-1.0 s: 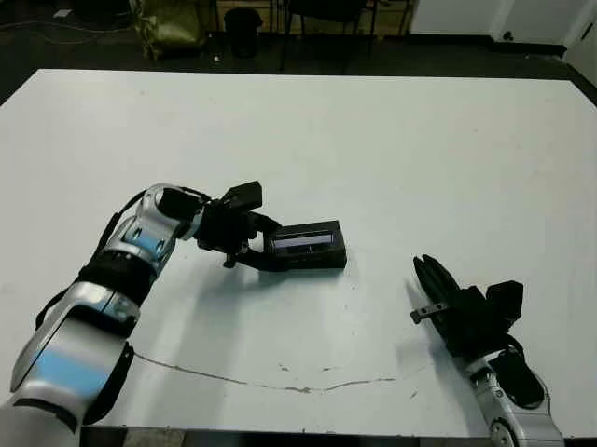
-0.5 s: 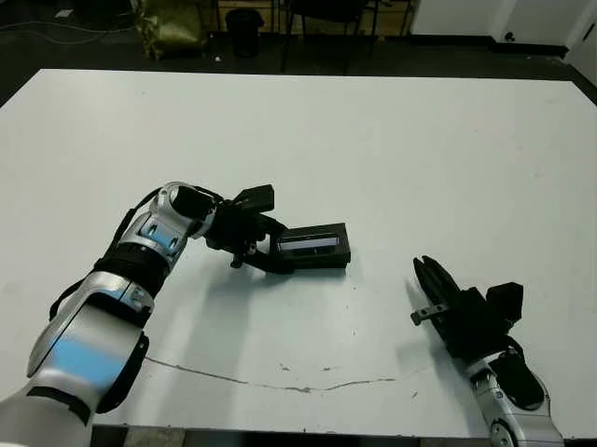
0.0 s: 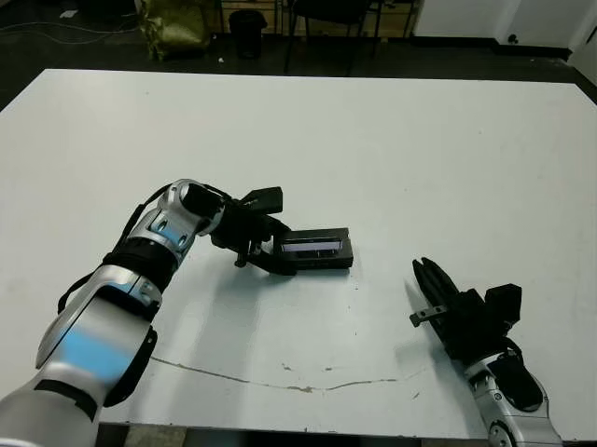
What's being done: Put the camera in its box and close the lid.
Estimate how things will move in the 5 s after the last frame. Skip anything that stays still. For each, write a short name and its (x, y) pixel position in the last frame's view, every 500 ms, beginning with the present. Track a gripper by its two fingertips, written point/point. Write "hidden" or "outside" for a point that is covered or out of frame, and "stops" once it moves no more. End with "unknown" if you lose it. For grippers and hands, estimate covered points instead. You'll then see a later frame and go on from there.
left gripper: (293, 234)/(298, 273) (303, 233)/(304, 279) (314, 232)/(310, 286) (325, 231)/(316, 292) (334, 210)/(327, 269) (298, 135)/(331, 172) (285, 173)/(306, 187) (303, 189)/(315, 197) (316, 203)/(323, 206) (315, 207)/(320, 209) (288, 192)/(294, 195)

